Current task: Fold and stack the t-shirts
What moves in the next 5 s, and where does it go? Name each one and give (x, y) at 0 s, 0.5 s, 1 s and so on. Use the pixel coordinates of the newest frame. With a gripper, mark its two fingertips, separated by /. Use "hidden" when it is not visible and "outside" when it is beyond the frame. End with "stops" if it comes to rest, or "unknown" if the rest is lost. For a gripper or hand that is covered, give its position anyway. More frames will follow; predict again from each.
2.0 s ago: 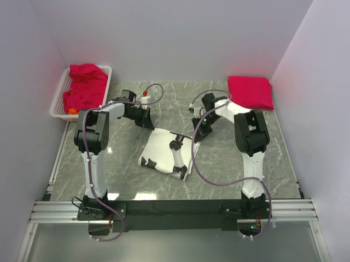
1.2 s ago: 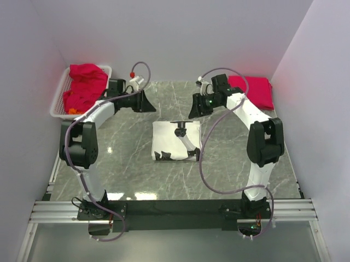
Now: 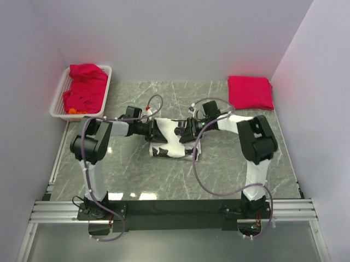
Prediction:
robot's left gripper: (167, 141)/(167, 141) (160, 133)/(160, 133) (166, 153)/(166, 153) (158, 148)/(158, 148) (163, 149)/(163, 149) (158, 147)/(158, 147) (176, 142)/(178, 147) (192, 156)/(192, 162) (192, 156)/(192, 156) (195, 149)/(195, 149) (198, 145)/(198, 145)
robot's right gripper: (180, 141)/(181, 142) (187, 131)/(188, 132) (178, 150)/(180, 152) (186, 148)/(188, 149) (183, 156)/(185, 157) (188, 156)/(190, 156) (206, 137)/(212, 139) (207, 139)/(213, 144) (205, 140)/(212, 148) (203, 133)/(210, 143) (195, 127)/(200, 139)

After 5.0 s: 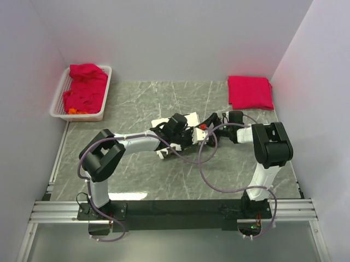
white t-shirt with black print: (178, 135) (180, 134) (181, 132) (204, 108) (218, 94) (232, 81) (237, 77) (242, 81) (245, 85) (247, 88) (248, 88)
robot's left gripper: (198, 145)/(198, 145) (199, 143)/(199, 143) (198, 139)/(198, 140) (171, 122)/(179, 134) (163, 128)/(172, 138) (162, 129)/(172, 138) (162, 128)/(172, 138) (162, 129)/(172, 138) (163, 131)/(173, 139) (163, 132)/(173, 140) (162, 129)/(172, 137)
robot's right gripper: (195, 128)/(200, 140) (192, 121)/(197, 131) (195, 124)/(195, 124) (212, 97)/(212, 97) (226, 81)/(226, 81) (239, 66)/(239, 66) (243, 64)/(243, 64) (254, 67)/(254, 67) (262, 78)/(262, 78) (265, 78)/(265, 78) (263, 89)/(272, 86)

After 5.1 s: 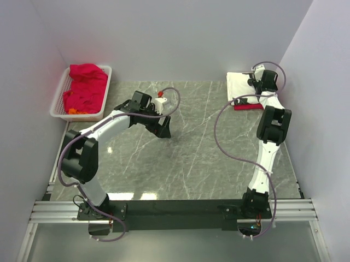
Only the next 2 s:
robot's left gripper: (160, 128)/(170, 136) (155, 123)/(166, 132) (150, 120)/(161, 128) (138, 113)/(151, 119) (125, 112)/(140, 116)
robot's right gripper: (264, 91)/(273, 87) (278, 75)/(281, 74) (268, 98)/(268, 98) (267, 101)/(273, 101) (247, 111)/(255, 110)

